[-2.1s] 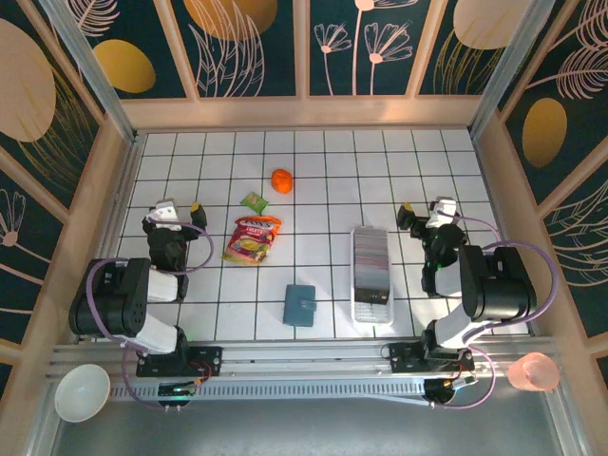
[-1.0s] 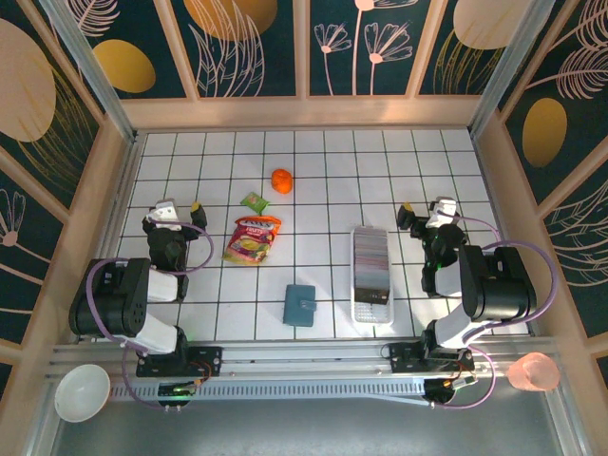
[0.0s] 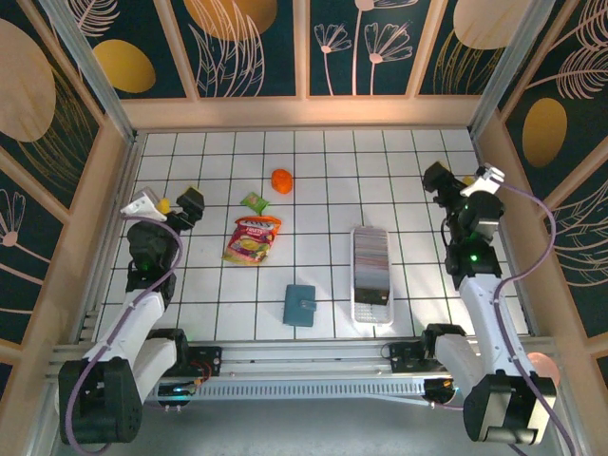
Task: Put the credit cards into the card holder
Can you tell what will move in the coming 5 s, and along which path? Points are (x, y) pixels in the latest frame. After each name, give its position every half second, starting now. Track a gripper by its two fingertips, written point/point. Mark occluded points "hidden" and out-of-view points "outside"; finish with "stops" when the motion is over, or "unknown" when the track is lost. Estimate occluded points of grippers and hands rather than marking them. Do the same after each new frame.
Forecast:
blue card holder wallet: (299, 305) (299, 305) (299, 305) (299, 305) (301, 305) (304, 306) (307, 304) (297, 278) (287, 251) stops
robot's left gripper: (166, 199)/(191, 186) (238, 235)/(258, 229) (257, 287)/(271, 283) (272, 302)/(284, 299) (277, 309)/(289, 307) (287, 311)/(297, 309) (299, 304)/(303, 303) (291, 278)/(291, 278) (282, 252)/(282, 252) (287, 254)/(287, 254) (286, 256)/(286, 256)
robot's right gripper: (437, 164)/(462, 178) (327, 236)/(334, 237) (311, 284)/(311, 284) (311, 290)/(311, 290) (316, 293)/(316, 293) (317, 293)/(317, 293) (318, 294)/(318, 294) (308, 270)/(318, 272) (292, 258)/(303, 259) (293, 250)/(305, 252) (296, 252)/(301, 253)

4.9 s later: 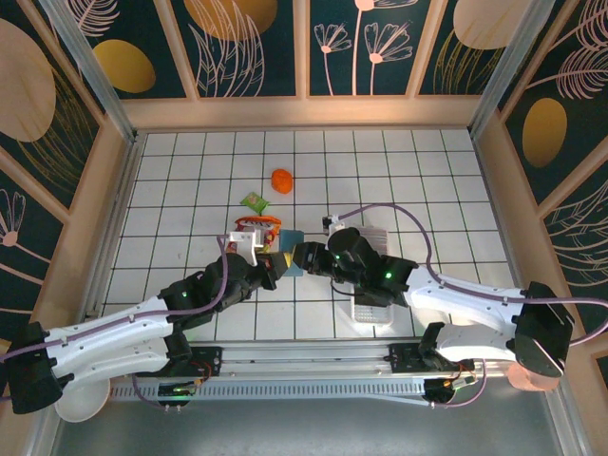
blue card holder wallet: (291, 253) (291, 255) (292, 260) (293, 272) (295, 285) (295, 281) (293, 282) (293, 286) (293, 290) stops
robot's left gripper: (286, 255)/(286, 255) (285, 256)/(285, 256) (284, 264)/(284, 264) (287, 280)/(291, 279) (264, 285)/(281, 279) (268, 282)/(291, 276) (275, 278)/(290, 275) (267, 286)/(270, 285) (265, 294)/(265, 293) (271, 295)/(272, 295) (271, 296)/(275, 295)
robot's right gripper: (295, 251)/(302, 253) (307, 258)/(307, 258) (313, 262)/(313, 263) (317, 278)/(317, 278) (313, 278)/(313, 278) (309, 273)/(309, 273) (309, 273)/(309, 273) (320, 275)/(320, 275) (329, 282)/(330, 282) (316, 268)/(326, 269) (301, 284)/(312, 283)

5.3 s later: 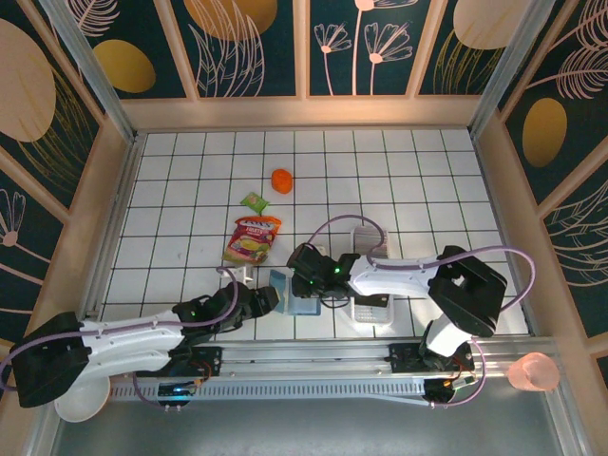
robot's left gripper: (265, 296)/(276, 293) (261, 293)/(268, 291) (263, 296)/(264, 296) (265, 297)/(265, 297) stops
robot's right gripper: (299, 287)/(309, 286) (298, 289)/(308, 288) (302, 288)/(313, 287) (299, 289)/(310, 288) (284, 289)/(298, 289) (271, 289)/(284, 290) (278, 282)/(293, 284) (296, 302)/(312, 303) (286, 300)/(303, 302) (273, 298)/(290, 301) (269, 297)/(285, 301)

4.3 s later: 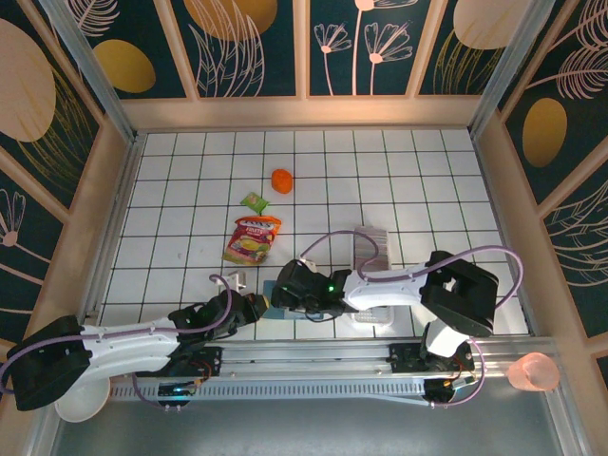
robot's left gripper: (265, 301)/(265, 301) (267, 301)/(267, 301) (266, 301)/(266, 301) (267, 300)/(267, 300) (257, 298)/(270, 293) (262, 284)/(264, 284) (275, 294)/(275, 294) (274, 299)/(274, 299) stops
robot's right gripper: (278, 298)/(295, 301) (270, 297)/(286, 301) (268, 297)/(283, 301) (252, 281)/(266, 286) (292, 265)/(310, 267) (321, 260)/(341, 235) (366, 286)/(371, 249) (370, 294)/(370, 258) (369, 299)/(366, 263) (371, 296)/(367, 264) (372, 294)/(368, 272)

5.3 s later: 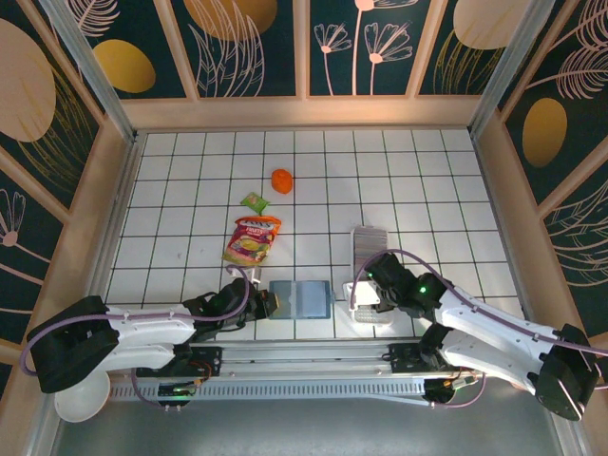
black credit card: hidden hidden hidden hidden hidden (331, 258) (318, 291) (312, 293) (307, 295) (303, 296) (302, 297)
robot's right gripper: (372, 292)/(370, 275) (372, 289)/(371, 281) (372, 285)/(371, 279) (372, 285)/(372, 285) (366, 280)/(366, 280) (333, 253)/(333, 253) (312, 289)/(312, 289) (305, 292)/(305, 292) stops

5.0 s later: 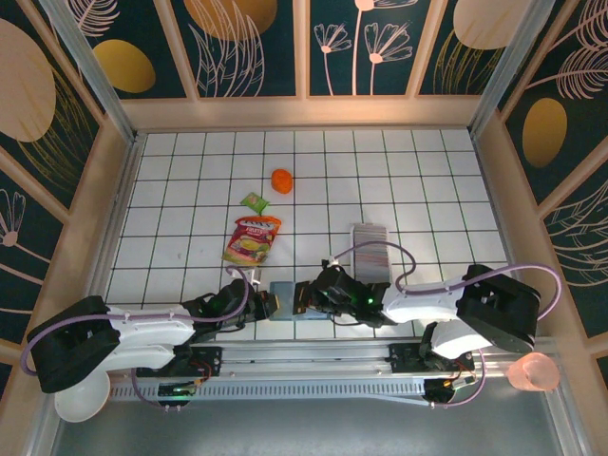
black credit card: (302, 297) (301, 297) (300, 298) (298, 299) (296, 301) (293, 302) stops
robot's left gripper: (276, 302)/(276, 302) (277, 301)/(277, 301) (277, 301)/(277, 301) (277, 301)/(277, 301) (270, 302)/(276, 301) (265, 301)/(275, 299) (257, 301)/(263, 300) (260, 300)/(260, 300) (260, 300)/(260, 300) (260, 300)/(260, 300) (259, 299)/(270, 297)
robot's right gripper: (304, 295)/(304, 295) (302, 295)/(302, 295) (301, 296)/(301, 296) (299, 298)/(299, 298) (298, 300)/(298, 300) (295, 300)/(295, 300) stops

